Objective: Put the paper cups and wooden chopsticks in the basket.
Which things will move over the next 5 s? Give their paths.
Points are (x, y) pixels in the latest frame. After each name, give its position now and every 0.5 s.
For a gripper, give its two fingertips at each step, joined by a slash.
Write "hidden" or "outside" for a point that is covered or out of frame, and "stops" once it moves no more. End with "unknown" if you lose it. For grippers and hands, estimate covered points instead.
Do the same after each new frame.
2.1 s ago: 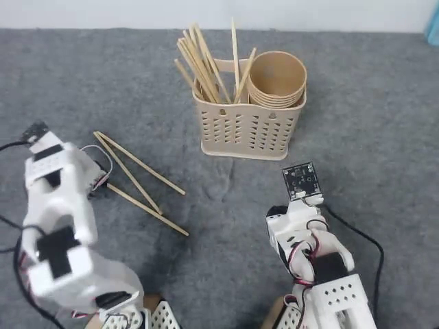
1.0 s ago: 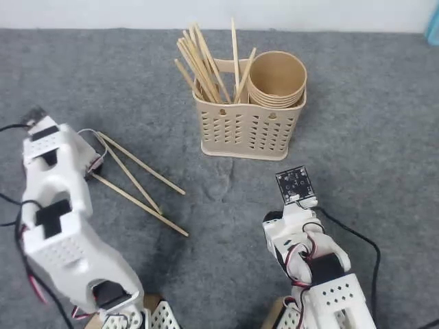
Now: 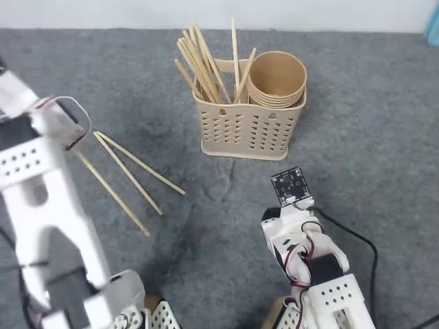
wooden chopstick: (106, 185) (67, 166) (57, 112) (94, 36) (195, 45) (209, 71) (214, 89) (218, 105) stops
left gripper: (60, 138)/(64, 135) (30, 111)/(35, 107) (19, 82)/(27, 78) (45, 13)/(57, 11) (155, 0)/(165, 0) (190, 0)/(200, 0) (133, 21)/(151, 13) (52, 47)/(81, 30) (51, 90)/(79, 72) (70, 138)/(93, 122) (80, 148)/(93, 139)

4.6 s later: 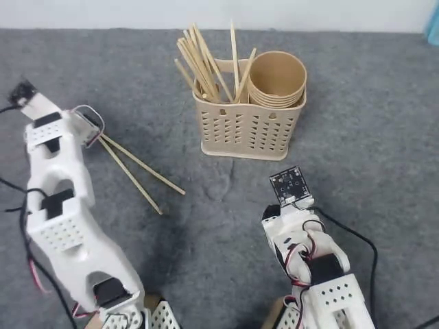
wooden chopstick: (128, 173) (123, 177) (113, 177) (99, 180) (94, 147) (93, 46) (171, 10) (199, 39) (207, 65) (211, 90) (213, 100)
left gripper: (74, 147)/(96, 132) (81, 148)/(92, 141) (78, 145)/(82, 142) (66, 143)/(70, 140) (61, 110)/(67, 107) (54, 16)/(64, 13) (134, 0)/(144, 0) (175, 0)/(182, 0) (135, 28)/(149, 24) (75, 63)/(97, 54) (62, 107)/(84, 94)

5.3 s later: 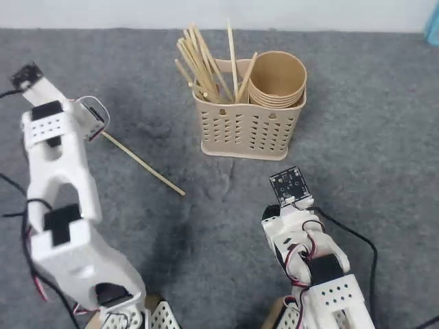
wooden chopstick: (141, 162) (141, 162) (132, 169) (119, 155) (111, 140) (108, 88) (134, 13) (204, 27) (208, 63) (211, 81) (213, 94)
left gripper: (77, 134)/(96, 119) (90, 138)/(105, 127) (92, 138)/(100, 133) (80, 119)/(84, 117) (69, 93)/(73, 89) (64, 24)/(70, 20) (102, 0)/(111, 0) (188, 0)/(197, 0) (192, 3)/(205, 4) (196, 18)/(222, 22) (176, 30)/(214, 34)

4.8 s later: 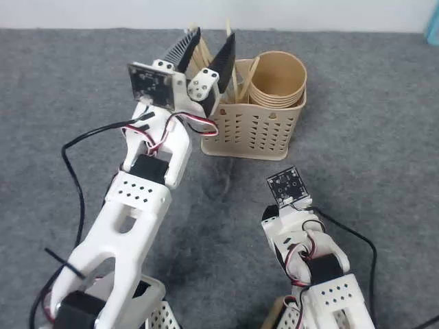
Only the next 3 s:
left gripper: (199, 27)/(233, 33) (141, 33)/(186, 36) (111, 89)/(133, 88) (121, 131)/(123, 130) (129, 175)/(133, 174) (134, 204)/(139, 204) (134, 204)/(139, 204)
right gripper: (275, 207)/(279, 206) (290, 199)/(294, 198) (333, 188)/(338, 188) (327, 205)/(331, 206) (321, 219)/(325, 219) (318, 228)/(322, 228) (318, 228)/(322, 228)

